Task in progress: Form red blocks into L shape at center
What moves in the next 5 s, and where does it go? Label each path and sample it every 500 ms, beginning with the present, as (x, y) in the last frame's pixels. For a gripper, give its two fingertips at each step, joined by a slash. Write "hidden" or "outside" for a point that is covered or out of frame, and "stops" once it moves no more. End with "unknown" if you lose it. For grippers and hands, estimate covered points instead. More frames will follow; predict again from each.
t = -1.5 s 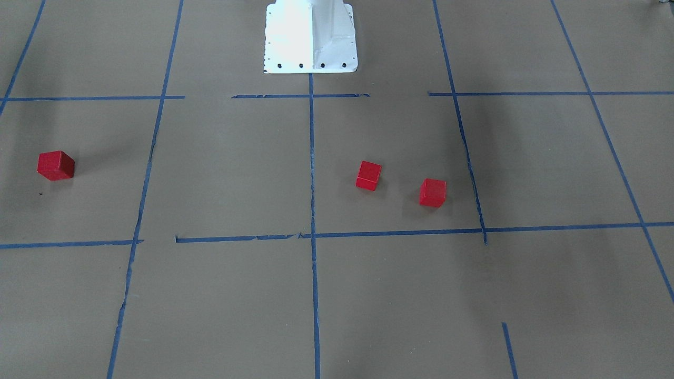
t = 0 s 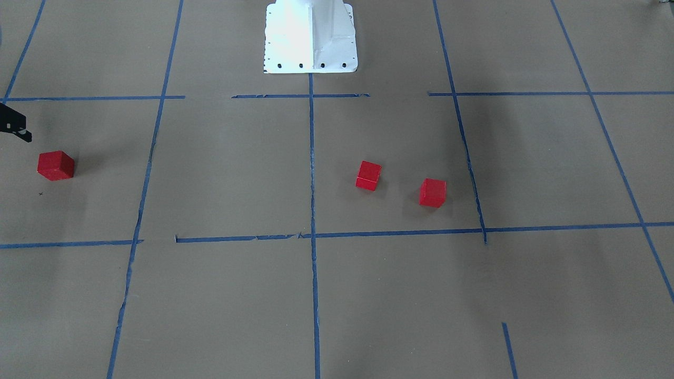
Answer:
red cube: (56, 165) (56, 165) (57, 165) (58, 166) (59, 166) (89, 162) (144, 154) (217, 154) (295, 155) (317, 156) (316, 157)
robot's right gripper: (40, 143)/outside (64, 148)/(24, 152) (65, 161)/(26, 165) (75, 162)/(39, 165) (72, 164)/(39, 166) (81, 162)/(59, 165) (179, 147)/(157, 151) (285, 145)/(263, 146) (324, 155)/(303, 153) stops

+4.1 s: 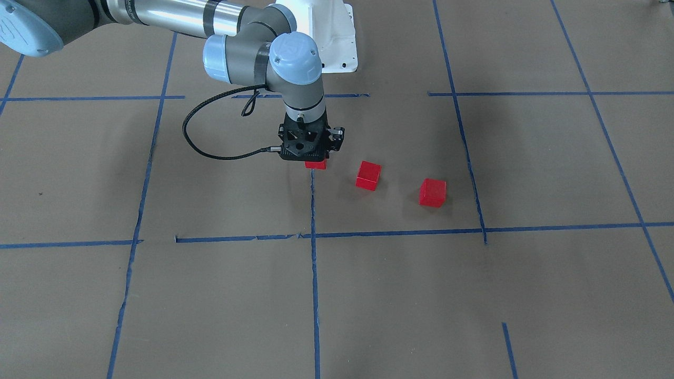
robot's left gripper: outside outside outside outside outside (647, 138)/(607, 134) (510, 149)/(471, 144) (424, 154)/(388, 145) (400, 168)/(366, 159) (391, 180)/(357, 170) (385, 181)/(355, 173)
robot's right gripper: (326, 155)/(305, 154) (328, 156)/(307, 155) (325, 157)/(305, 155) (326, 156)/(301, 154) (330, 150)/(294, 148) (293, 135)/(254, 136) (234, 127)/(195, 128) (208, 124)/(169, 125) (206, 124)/(168, 124) (210, 124)/(172, 124) (213, 123)/(174, 124)

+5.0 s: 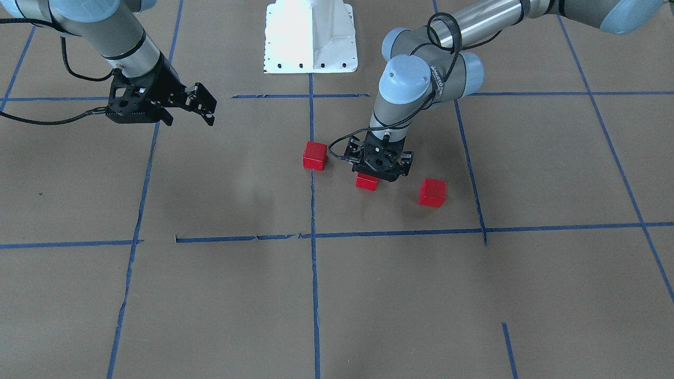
red cube: (369, 176) (354, 181) (340, 186) (326, 187) (316, 179) (318, 176) stops
robot's left gripper: (385, 181)/(355, 173) (372, 181)/(352, 176) (349, 193)/(327, 189) (329, 185)/(307, 183) (327, 180)/(306, 179) (327, 177)/(306, 176) (325, 174)/(304, 173) (325, 173)/(304, 172) (330, 172)/(298, 170) (338, 168)/(300, 165) (400, 179)/(361, 174)

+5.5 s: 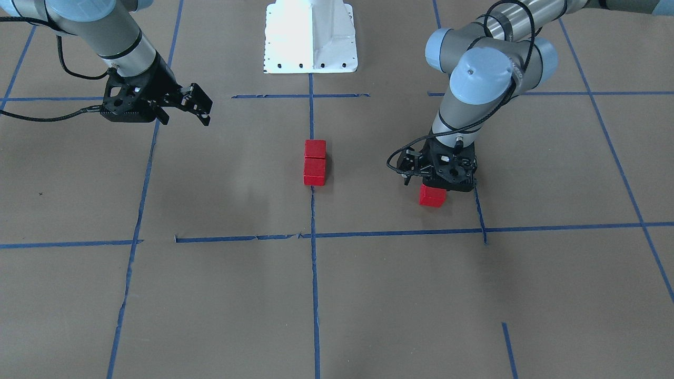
red cube: (433, 193) (433, 193) (433, 193) (433, 193) (433, 193) (431, 193) (422, 194) (413, 195) (392, 189) (365, 178) (357, 172)
robot's left gripper: (446, 189)/(407, 184) (458, 197)/(421, 194) (457, 197)/(421, 194) (449, 192)/(414, 188) (447, 195)/(417, 191) (448, 199)/(417, 195) (448, 198)/(419, 195) (437, 199)/(416, 197) (403, 191)/(383, 199) (370, 173)/(358, 188) (363, 168)/(358, 186)

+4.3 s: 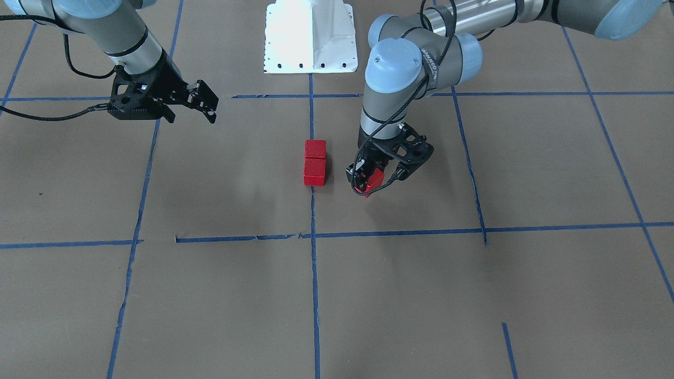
red cube: (369, 180) (360, 174) (352, 168) (346, 168) (341, 169) (337, 169) stops
robot's left gripper: (379, 178)/(363, 191) (365, 170)/(357, 187) (357, 163)/(355, 181) (346, 159)/(346, 177) (341, 161)/(342, 179) (337, 163)/(339, 181) (338, 164)/(340, 182) (337, 165)/(339, 183) (334, 156)/(336, 186) (335, 148)/(331, 179) (375, 122)/(359, 148)
robot's right gripper: (213, 121)/(176, 121) (213, 122)/(176, 122) (213, 123)/(175, 122) (212, 123)/(174, 122) (211, 123)/(174, 122) (211, 123)/(174, 122) (212, 123)/(174, 122) (211, 123)/(174, 122) (212, 122)/(175, 122) (212, 122)/(175, 122) (195, 132)/(157, 130)

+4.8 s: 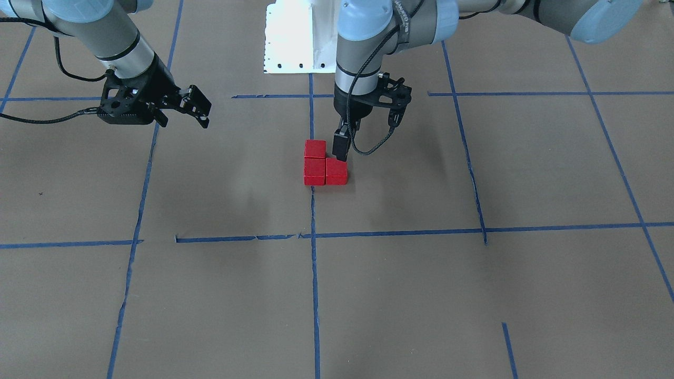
robot's left gripper: (354, 133)/(342, 161) (424, 111)/(399, 132) (523, 109)/(488, 122) (636, 124)/(593, 128) outside/(673, 126) outside outside outside stops
robot's right gripper: (206, 126)/(168, 125) (164, 145)/(125, 142) (89, 153)/(47, 153) (10, 154)/outside outside outside outside outside stops

